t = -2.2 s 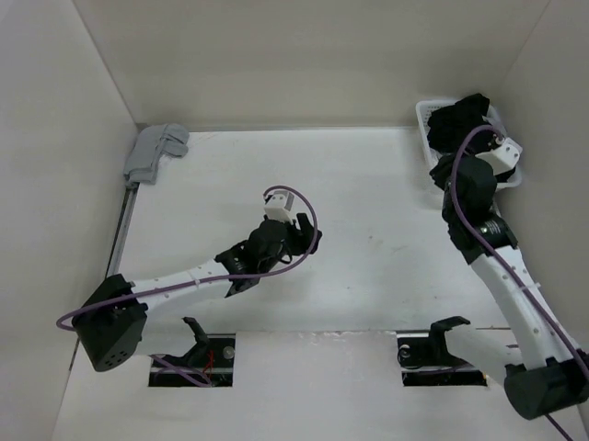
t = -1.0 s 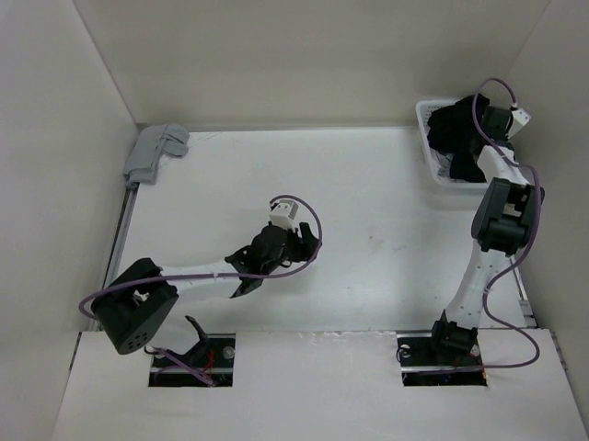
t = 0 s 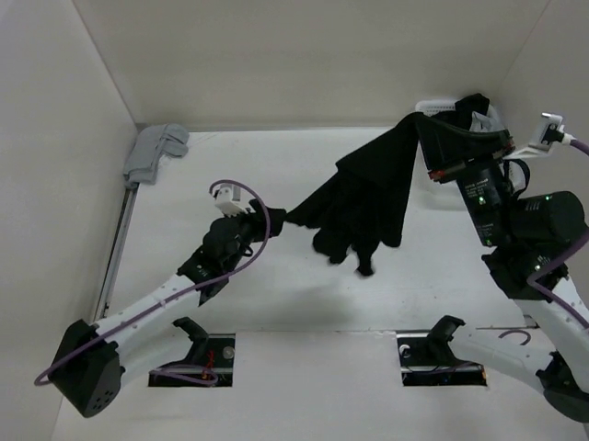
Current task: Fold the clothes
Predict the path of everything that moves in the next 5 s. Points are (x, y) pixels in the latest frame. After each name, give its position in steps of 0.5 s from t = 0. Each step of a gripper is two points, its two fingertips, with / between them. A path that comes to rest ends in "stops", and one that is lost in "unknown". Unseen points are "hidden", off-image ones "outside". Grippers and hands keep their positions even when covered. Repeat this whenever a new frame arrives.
black tank top: (364, 193) (329, 201) (323, 240) (323, 270) (322, 272) (322, 272) (317, 272) (315, 272) (316, 242) (318, 203) (316, 193)
robot's left gripper: (266, 212)/(283, 209) (227, 219)/(241, 210) (235, 220)/(249, 211) (242, 245)/(257, 238) (275, 264)/(290, 262) (273, 251)/(289, 250) (211, 220)/(225, 212) (239, 242)/(256, 237) (236, 255)/(254, 251) (247, 252)/(250, 251) (221, 104)/(223, 102)
robot's right gripper: (416, 110)/(416, 110) (329, 174)/(329, 174) (336, 165)/(336, 165) (339, 251)/(347, 251) (349, 262)/(359, 263) (340, 262)/(340, 262) (251, 217)/(255, 217) (334, 258)/(341, 259) (348, 288)/(357, 289) (347, 286)/(347, 286) (377, 90)/(377, 90)

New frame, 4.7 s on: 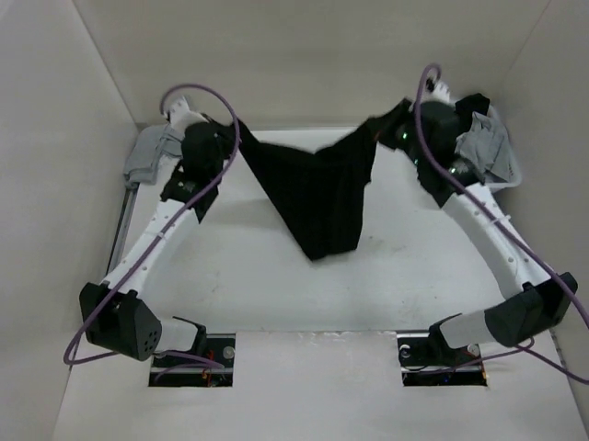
black tank top: (318, 186) (315, 199) (311, 213) (313, 218) (317, 222) (311, 217) (314, 214) stops
robot's left gripper: (230, 128)/(232, 126) (214, 155)/(217, 152) (245, 268)/(254, 264) (250, 233)/(256, 230) (261, 262)/(265, 259) (298, 285)/(307, 282) (263, 205)/(266, 204) (265, 204)/(273, 202) (262, 206)/(271, 205) (264, 208)/(273, 206) (263, 204)/(268, 203)
robot's right gripper: (369, 119)/(369, 119) (381, 142)/(381, 142) (370, 235)/(375, 237) (358, 255)/(364, 257) (351, 253)/(352, 254) (322, 178)/(322, 178) (346, 204)/(346, 204) (321, 265)/(323, 265) (317, 266)/(318, 266) (307, 282)/(308, 282) (302, 283)/(304, 283)

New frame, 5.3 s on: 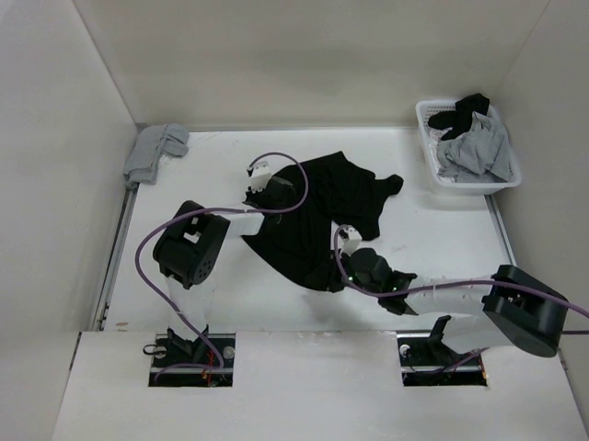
black tank top: (315, 214) (313, 216) (311, 217) (309, 212) (307, 204) (303, 199) (276, 221) (285, 144) (296, 98) (301, 191) (297, 230)
robot's left gripper: (262, 205)/(266, 204) (246, 208)/(249, 207) (224, 215)/(226, 214) (228, 220)/(230, 219) (225, 211)/(228, 209) (123, 132)/(123, 131) (134, 107)/(135, 105) (191, 98)/(193, 95) (167, 80)/(169, 77) (205, 232)/(207, 230) (209, 236)/(210, 234)
robot's right gripper: (306, 276)/(309, 276) (317, 275)/(325, 275) (324, 283)/(334, 285) (318, 286)/(324, 286) (328, 272)/(328, 272) (476, 156)/(476, 156) (420, 114)/(420, 114) (378, 62)/(378, 62) (414, 82)/(414, 82) (369, 276)/(369, 276) (366, 271)/(366, 271)

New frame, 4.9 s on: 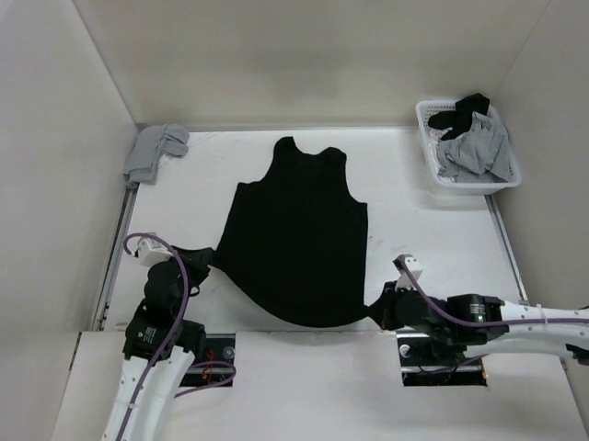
black tank top: (296, 237) (301, 203) (305, 181) (305, 182) (305, 182) (305, 183) (304, 183) (299, 198) (293, 243) (291, 254) (291, 229)
robot's left gripper: (207, 250)/(209, 248) (223, 175)/(225, 173) (225, 148)/(234, 137) (224, 219)/(232, 209) (232, 217)/(237, 210) (234, 212)/(236, 210) (234, 213)/(235, 211) (222, 203)/(223, 201) (175, 197)/(176, 195) (216, 196)/(217, 194) (218, 178)/(220, 176)
robot's right gripper: (365, 310)/(365, 310) (379, 186)/(379, 186) (362, 145)/(369, 149) (360, 208)/(360, 208) (365, 224)/(372, 227) (365, 228)/(373, 234) (369, 224)/(370, 225) (370, 213)/(370, 213) (411, 211)/(411, 211) (372, 198)/(372, 198) (369, 190)/(369, 190)

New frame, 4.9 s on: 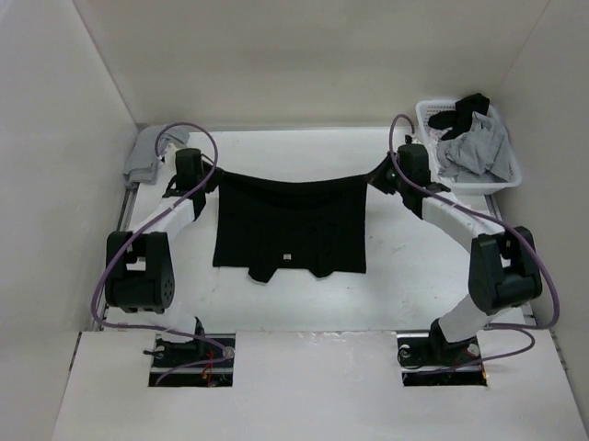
black tank top: (291, 226) (291, 240) (291, 247) stops
robot's left gripper: (221, 171)/(222, 169) (206, 212)/(207, 210) (206, 253)/(210, 247) (206, 246)/(211, 237) (229, 240)/(235, 233) (248, 236)/(255, 230) (218, 223)/(224, 216) (234, 228)/(240, 222) (273, 257)/(279, 254) (254, 252)/(264, 248) (221, 237)/(238, 227)
robot's right gripper: (365, 177)/(365, 177) (374, 228)/(374, 228) (368, 266)/(370, 268) (365, 254)/(372, 259) (362, 249)/(362, 249) (369, 216)/(369, 216) (278, 227)/(278, 227) (281, 240)/(281, 240) (311, 260)/(311, 260) (313, 241)/(320, 242) (376, 204)/(388, 210)

